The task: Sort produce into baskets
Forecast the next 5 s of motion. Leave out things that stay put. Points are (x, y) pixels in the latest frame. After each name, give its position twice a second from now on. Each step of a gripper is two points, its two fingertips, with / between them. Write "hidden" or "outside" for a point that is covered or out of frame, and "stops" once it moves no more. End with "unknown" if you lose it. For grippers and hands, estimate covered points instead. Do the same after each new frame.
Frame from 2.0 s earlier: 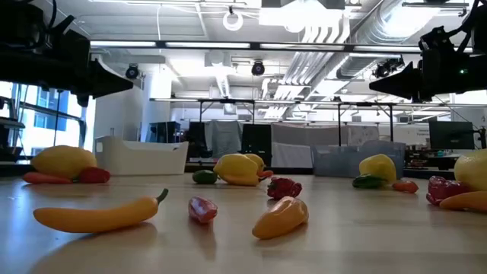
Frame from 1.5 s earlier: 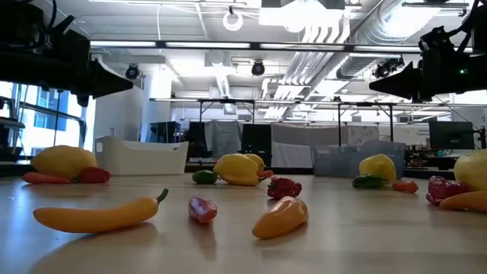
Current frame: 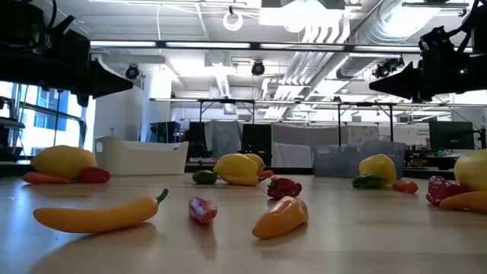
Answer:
yellow lemon: (64, 163) (64, 163) (64, 163) (64, 163) (64, 163) (64, 163) (64, 163) (62, 163) (56, 163) (51, 163) (59, 157)
robot's left gripper: (132, 86)/(132, 86) (132, 86)/(132, 86) (132, 84)/(132, 84) (132, 67)/(132, 67) (140, 88)/(140, 88) (152, 89)/(152, 89) (128, 88)/(128, 85) (82, 118)/(77, 113) (86, 141)/(77, 140) (72, 162)/(59, 165) (62, 164)/(58, 164)

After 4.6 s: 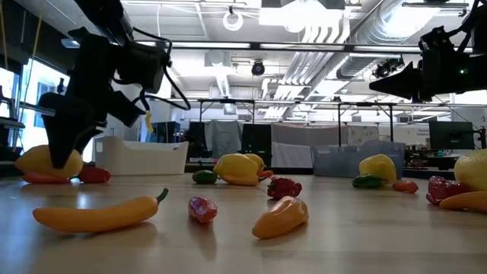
yellow lemon: (49, 163) (74, 152) (129, 133) (151, 124) (175, 120) (199, 116) (259, 109) (305, 102) (327, 111) (337, 130) (336, 139)
robot's left gripper: (69, 163)/(57, 167) (70, 161)/(67, 160) (152, 117)/(154, 119) (137, 138)/(140, 139) (138, 147)/(140, 148) (193, 116)/(198, 115) (267, 108)/(273, 105) (308, 96)/(316, 90) (318, 109)/(327, 103) (336, 126)/(346, 123) (330, 133)/(340, 131)

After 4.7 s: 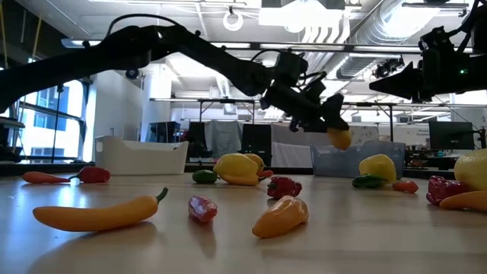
yellow lemon: (339, 137) (335, 141) (330, 145) (329, 145) (327, 165) (339, 166) stops
robot's left gripper: (334, 129)/(344, 126) (329, 134)/(339, 132) (325, 137)/(335, 136) (323, 138)/(336, 137) (322, 140)/(337, 137) (328, 133)/(337, 130) (340, 121)/(340, 121) (358, 118)/(358, 118) (360, 115)/(360, 115) (332, 89)/(332, 89) (286, 91)/(286, 91)

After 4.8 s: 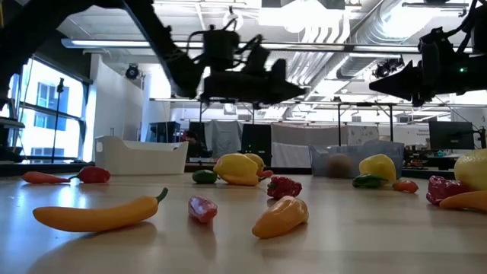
yellow lemon: (377, 170) (377, 170) (377, 170) (377, 170) (377, 170) (377, 170) (370, 158) (352, 132) (345, 139) (347, 157) (351, 163)
robot's left gripper: (303, 91)/(303, 91) (260, 86)/(260, 86) (235, 89)/(235, 89) (234, 92)/(234, 92) (233, 100)/(233, 100) (231, 112)/(231, 112) (226, 125)/(226, 125) (201, 116)/(201, 116) (201, 108)/(201, 108) (201, 109)/(201, 109) (199, 112)/(199, 112)
robot's right gripper: (369, 88)/(369, 88) (370, 89)/(370, 89) (367, 97)/(368, 100) (366, 117)/(374, 130) (365, 112)/(389, 133) (367, 149)/(399, 153) (369, 174)/(396, 171) (340, 128)/(351, 130) (348, 141)/(353, 139) (350, 160)/(355, 157) (338, 151)/(346, 146)

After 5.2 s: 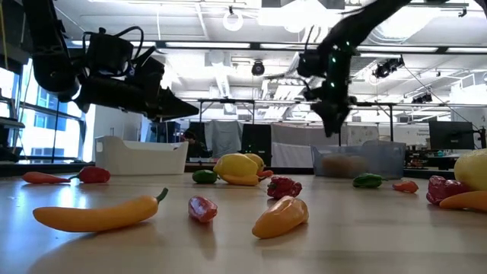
yellow lemon: (250, 165) (250, 165) (250, 165) (250, 165) (250, 165) (254, 163) (262, 153) (291, 128) (320, 138) (350, 148) (374, 157)
robot's right gripper: (326, 137)/(334, 133) (279, 125)/(283, 127) (247, 120)/(260, 124) (239, 137)/(253, 137) (244, 156)/(256, 155) (251, 162)/(259, 163) (255, 147)/(259, 148) (300, 113)/(303, 114) (359, 127)/(363, 126) (368, 148)/(373, 147) (370, 149)/(376, 148)

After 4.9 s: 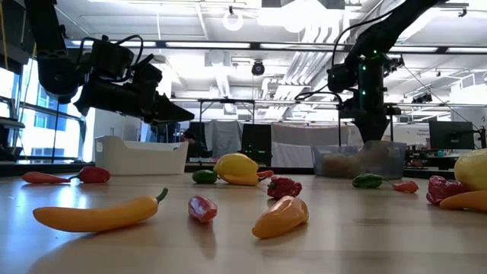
yellow lemon: (373, 156) (379, 162) (383, 165) stops
yellow lemon: (479, 172) (479, 172) (479, 172) (479, 172) (479, 172) (479, 172) (479, 172) (470, 170) (459, 166) (400, 140) (359, 133)
robot's right gripper: (370, 149)/(375, 148) (371, 149)/(381, 147) (361, 120)/(370, 119) (352, 89)/(358, 96) (402, 67)/(431, 82) (433, 115)/(469, 116) (467, 139)/outside (485, 178)/outside (481, 174)/outside (367, 124)/(379, 125) (360, 130)/(365, 127)

